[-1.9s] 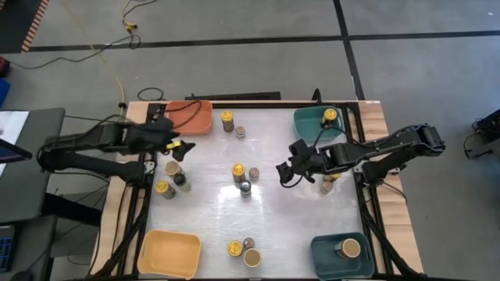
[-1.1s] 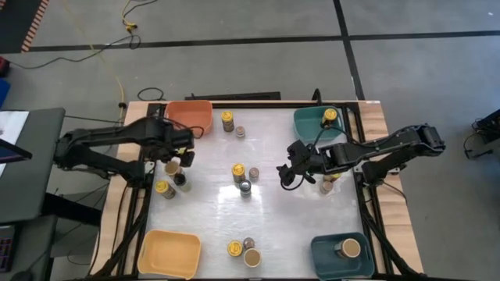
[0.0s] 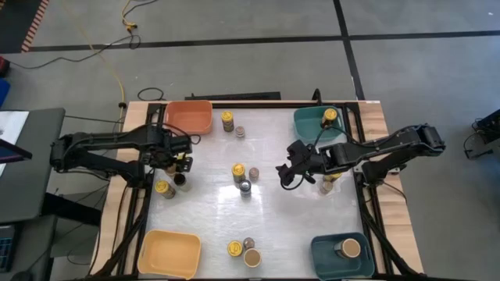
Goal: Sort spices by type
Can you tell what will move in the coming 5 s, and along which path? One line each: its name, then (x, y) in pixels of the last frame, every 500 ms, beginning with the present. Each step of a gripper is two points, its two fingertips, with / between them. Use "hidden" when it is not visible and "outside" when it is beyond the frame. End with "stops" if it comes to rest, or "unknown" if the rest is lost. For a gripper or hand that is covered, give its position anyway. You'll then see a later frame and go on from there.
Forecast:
paper cup: (173, 169) (186, 157) (218, 161) (251, 165) (269, 181) (275, 188) (277, 188) (278, 188) (292, 182) (314, 176) (314, 177)
robot's left gripper: (166, 168)/(179, 170) (176, 153)/(189, 157) (203, 135)/(214, 142) (244, 147)/(254, 158) (259, 170)/(267, 182) (264, 177)/(272, 190) (274, 179)/(280, 193) (275, 178)/(282, 191) (272, 170)/(279, 189) (239, 154)/(252, 170) (263, 163)/(275, 177)
robot's right gripper: (276, 168)/(287, 158) (276, 168)/(288, 158) (294, 169)/(305, 159) (312, 176)/(319, 163) (288, 189)/(292, 169) (277, 200)/(280, 180) (277, 201)/(279, 184) (279, 202)/(280, 185) (290, 195)/(292, 179) (311, 189)/(316, 174) (308, 189)/(314, 174)

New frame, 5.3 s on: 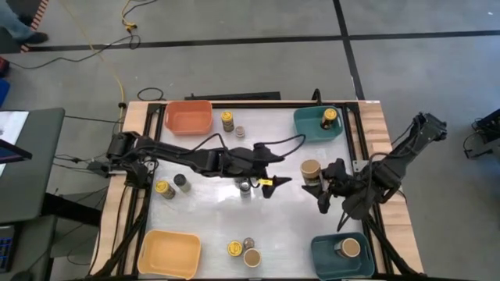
paper cup: (311, 173) (302, 165) (293, 160) (289, 160) (287, 158) (282, 160) (280, 161) (280, 162) stops
robot's left gripper: (285, 159)/(291, 178) (295, 155)/(296, 174) (296, 153)/(296, 172) (296, 156)/(296, 171) (294, 151)/(295, 166) (287, 155)/(287, 170) (286, 153)/(287, 169) (287, 155)/(287, 172) stops
robot's right gripper: (302, 185)/(310, 172) (291, 168)/(299, 155) (279, 172)/(286, 158) (277, 172)/(285, 156) (281, 177)/(290, 157) (300, 179)/(305, 157) (287, 169)/(289, 145) (282, 169)/(283, 146) (282, 179)/(282, 157) stops

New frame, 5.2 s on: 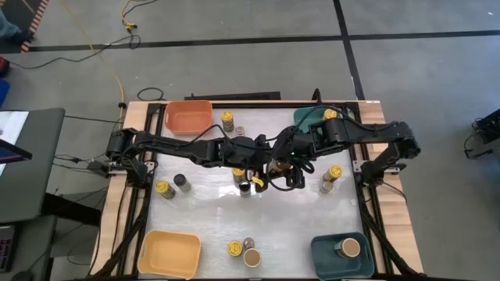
paper cup: (280, 165) (295, 173) (315, 197) (322, 235) (329, 252) (328, 253) hidden hidden hidden hidden hidden
robot's left gripper: (284, 155)/(285, 172) (274, 148)/(276, 166) (244, 162)/(246, 180) (223, 175)/(223, 193) (222, 179)/(221, 197) stops
robot's right gripper: (281, 176)/(281, 159) (298, 178)/(300, 161) (319, 204)/(322, 185) (327, 239)/(333, 221) (333, 262)/(338, 243) (329, 263)/(334, 245) (326, 260)/(332, 243) stops

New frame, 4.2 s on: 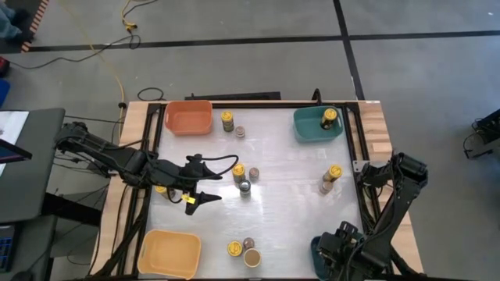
robot's left gripper: (223, 179)/(222, 197) (223, 179)/(222, 197) (223, 179)/(222, 197) (223, 179)/(222, 197) (223, 179)/(222, 197) (223, 179)/(222, 197) (223, 177)/(222, 196) (224, 160)/(227, 178) (222, 147)/(228, 164) (219, 141)/(225, 161) (210, 140)/(217, 159)
robot's right gripper: (325, 257)/(332, 239) (325, 258)/(332, 240) (325, 258)/(333, 239) (326, 258)/(335, 236) (313, 236)/(323, 216) (292, 212)/(303, 191) (301, 189)/(309, 172) (295, 168)/(302, 152) (291, 158)/(300, 145) (270, 157)/(280, 143) (244, 170)/(250, 151)

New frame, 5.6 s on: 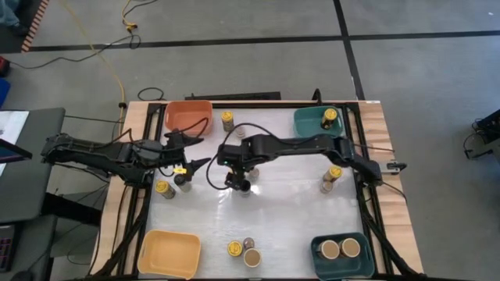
spice jar with yellow lid: hidden hidden hidden hidden hidden (316, 123) (324, 121) (327, 120) (328, 121) (329, 124) (330, 126)
robot's left gripper: (205, 139)/(211, 157) (205, 141)/(211, 159) (205, 141)/(211, 159) (205, 141)/(211, 159) (203, 135)/(210, 153) (200, 128)/(210, 145) stops
robot's right gripper: (232, 177)/(241, 160) (235, 178)/(244, 163) (236, 178)/(244, 165) (242, 160)/(249, 149) (277, 136)/(287, 128) (310, 127)/(321, 123) (324, 128)/(335, 125) stops

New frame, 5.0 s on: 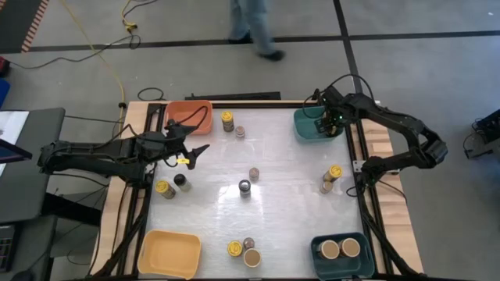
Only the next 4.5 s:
robot's right gripper: (326, 127)/(338, 123) (326, 127)/(338, 123) (327, 127)/(339, 124) (327, 127)/(340, 124) (328, 127)/(340, 124) (327, 128)/(342, 124) (329, 124)/(344, 121) (332, 118)/(348, 120) (321, 120)/(335, 121) (310, 128)/(323, 126)

